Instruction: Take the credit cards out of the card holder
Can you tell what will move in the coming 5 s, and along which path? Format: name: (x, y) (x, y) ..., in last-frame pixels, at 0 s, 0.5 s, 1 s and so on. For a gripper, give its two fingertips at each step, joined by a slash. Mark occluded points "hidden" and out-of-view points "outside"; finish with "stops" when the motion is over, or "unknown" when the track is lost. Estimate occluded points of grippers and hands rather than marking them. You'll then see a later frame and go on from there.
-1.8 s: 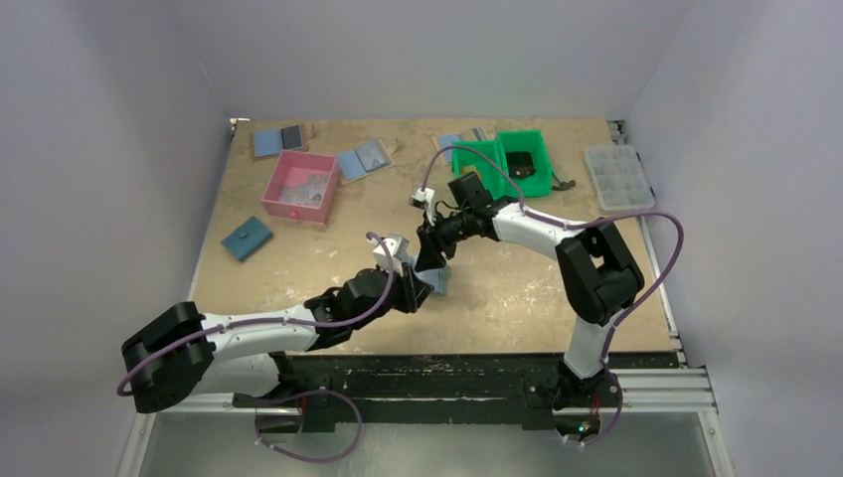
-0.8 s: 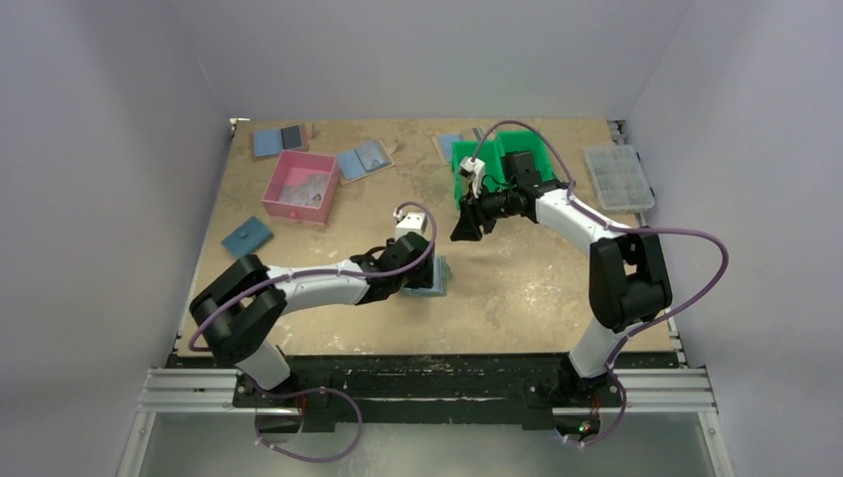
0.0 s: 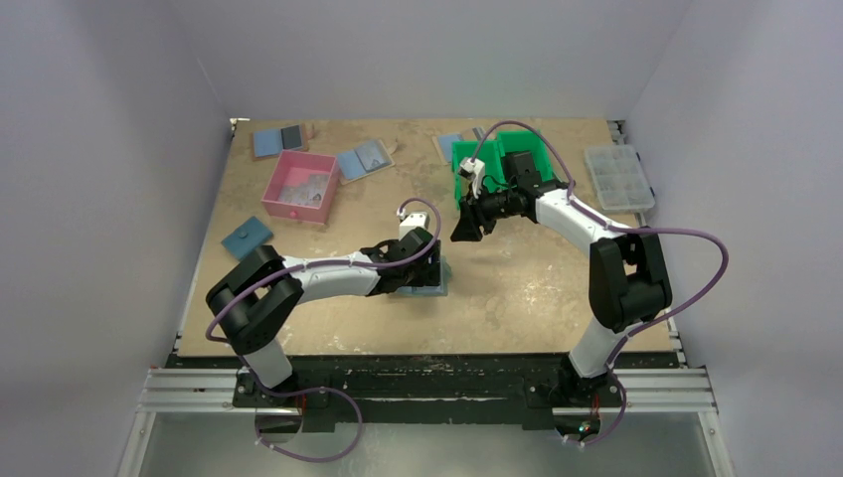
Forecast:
robot's left gripper: (412, 274)/(438, 275) (418, 271)/(435, 270) (419, 274)/(425, 274) (418, 286)/(423, 285) (412, 290)/(428, 287) (408, 290)/(428, 286) (408, 291)/(417, 290) (405, 291)/(416, 289) (389, 288)/(409, 285) (413, 284)/(419, 284) (410, 298)/(413, 297)
robot's right gripper: (451, 238)/(457, 228) (451, 238)/(457, 229) (442, 254)/(446, 243) (433, 269)/(434, 267) (425, 277)/(426, 275) (420, 287)/(420, 285) (414, 294)/(415, 291) stops

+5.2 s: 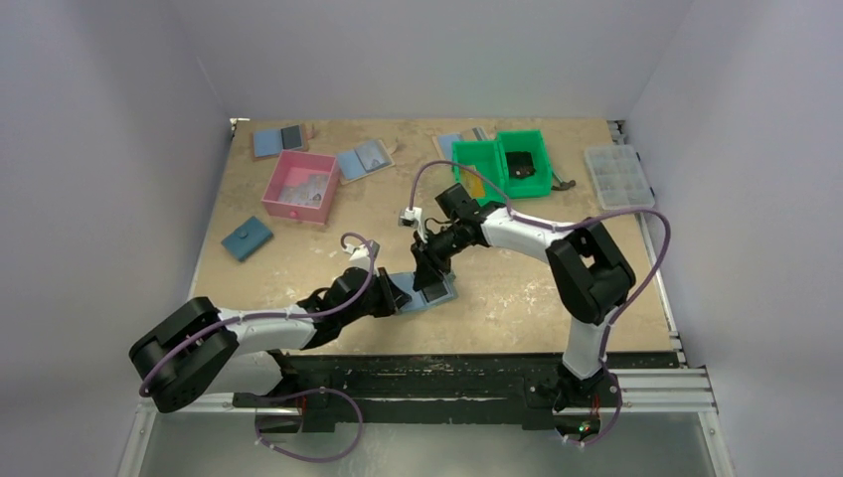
black credit card: (436, 287) (434, 286) (433, 286) (433, 286) (430, 287) (425, 288) (420, 290) stops
robot's left gripper: (408, 297)/(410, 296) (406, 293)/(408, 293) (411, 291)/(414, 290) (415, 290)/(423, 288) (416, 288)/(426, 285) (413, 289)/(414, 288) stops
robot's right gripper: (413, 289)/(415, 281) (422, 276)/(424, 266) (430, 273)/(433, 263) (433, 274)/(436, 266) (431, 272)/(432, 271) (429, 278)/(429, 277) (431, 278)/(432, 276) (430, 279)/(431, 271) (428, 281)/(429, 275) (430, 285)/(431, 281) (428, 284)/(429, 284)

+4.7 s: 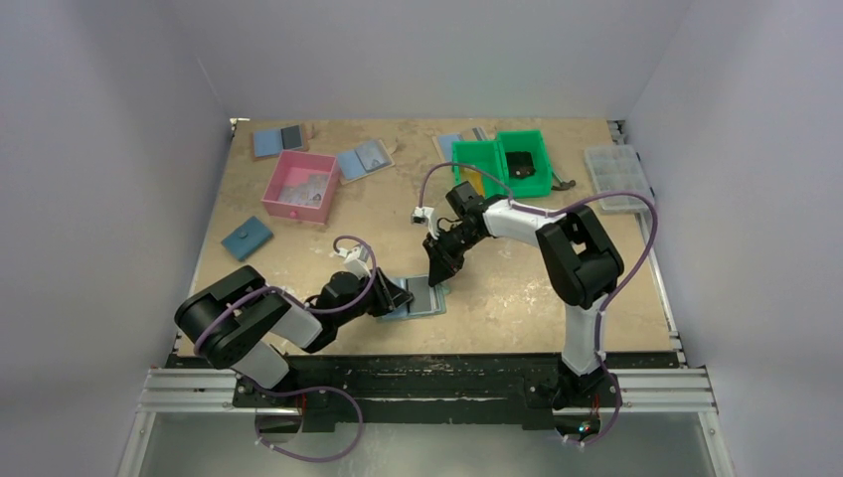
black credit card: (420, 295) (419, 295) (415, 297) (412, 299) (409, 299) stops
robot's left gripper: (406, 295)/(411, 293) (408, 294)/(411, 293) (405, 295)/(405, 295) (399, 297)/(400, 297) (397, 300)/(397, 299) (394, 301)/(395, 300) (393, 303)/(394, 302) (391, 303)/(392, 303) (389, 304)/(390, 304) (387, 304)/(391, 302) (391, 301)/(395, 298)

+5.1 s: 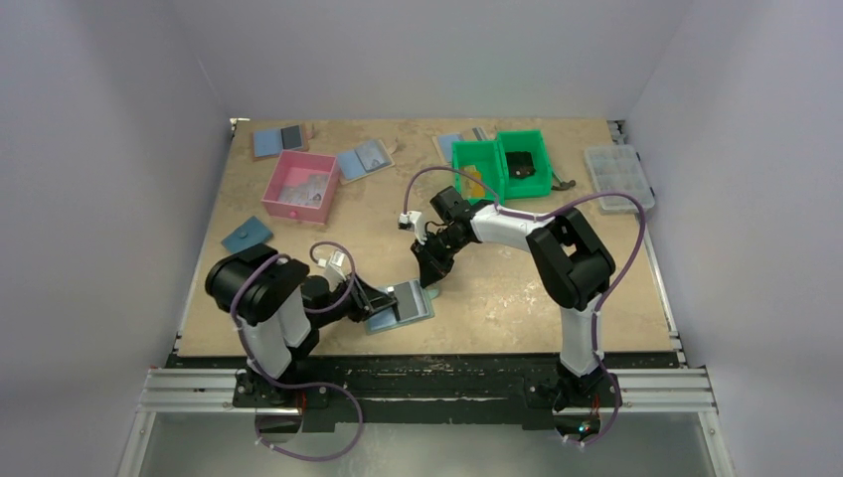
black credit card: (404, 302) (407, 302) (399, 300) (385, 303) (374, 302) (382, 274) (421, 269) (435, 278) (438, 271) (450, 246) hidden
robot's left gripper: (393, 301)/(396, 299) (395, 303)/(396, 302) (387, 299)/(388, 298) (373, 303)/(374, 303) (365, 299)/(366, 298) (372, 272)/(373, 272) (417, 268)/(418, 269) (428, 273)/(429, 275) (431, 272)/(432, 274) (370, 227)/(406, 249) (336, 235)/(374, 255)
robot's right gripper: (423, 285)/(424, 283) (423, 285)/(424, 283) (424, 284)/(424, 283) (424, 284)/(425, 282) (430, 277)/(433, 270) (432, 271)/(430, 242) (454, 275)/(442, 231) (456, 296)/(443, 269) (444, 280)/(443, 276) (473, 233)/(473, 232) (522, 173)/(522, 172)

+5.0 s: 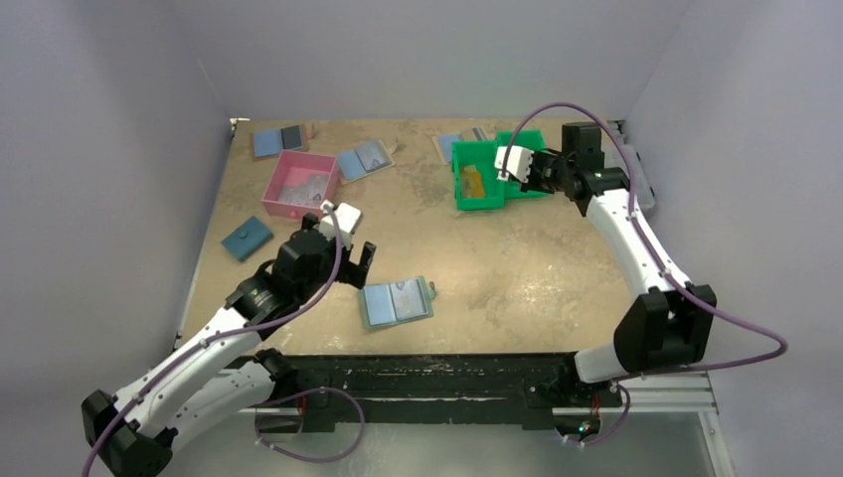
robot's left gripper: (333, 238)/(371, 257) (321, 235)/(361, 251) (316, 234)/(357, 248) (315, 233)/(356, 247) (318, 234)/(358, 248) (336, 240)/(372, 257) (362, 254)/(393, 260) (379, 276)/(403, 276) (403, 291)/(434, 297) (404, 284)/(440, 287) (400, 287)/(433, 286)
robot's right gripper: (525, 171)/(525, 171) (529, 161)/(530, 161) (526, 159)/(526, 158) (524, 172)/(526, 156) (532, 160)/(535, 134) (505, 216)/(521, 176) (488, 257)/(498, 219) (487, 261)/(497, 226) (489, 267)/(498, 232) (488, 269)/(497, 235) (486, 273)/(493, 242)

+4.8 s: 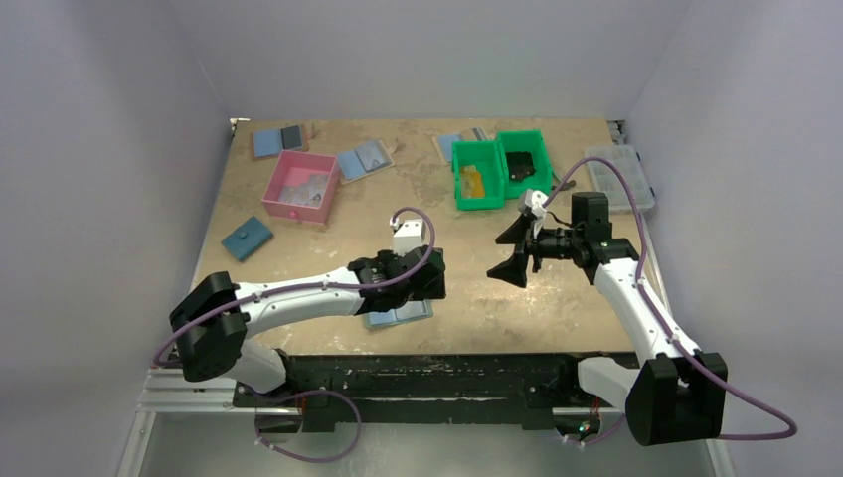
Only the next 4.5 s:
pale green card holder with blue sleeves: (396, 303) (396, 303) (396, 303) (396, 303) (396, 303) (395, 303) (390, 303) (383, 302) stops
robot's left gripper: (405, 283)/(440, 283) (395, 292)/(422, 290) (391, 299)/(416, 298) (393, 298)/(420, 296) (395, 298)/(419, 296) (397, 296)/(413, 295) (394, 296)/(408, 295) (385, 296)/(397, 295) (378, 297)/(388, 295) (387, 297)/(396, 295)
robot's right gripper: (487, 272)/(495, 241) (481, 274)/(489, 246) (478, 275)/(486, 247) (476, 277)/(484, 249) (475, 279)/(482, 250) (472, 282)/(480, 254) (471, 283)/(478, 256) (471, 283)/(478, 256) (470, 285)/(477, 257) (439, 310)/(440, 285)

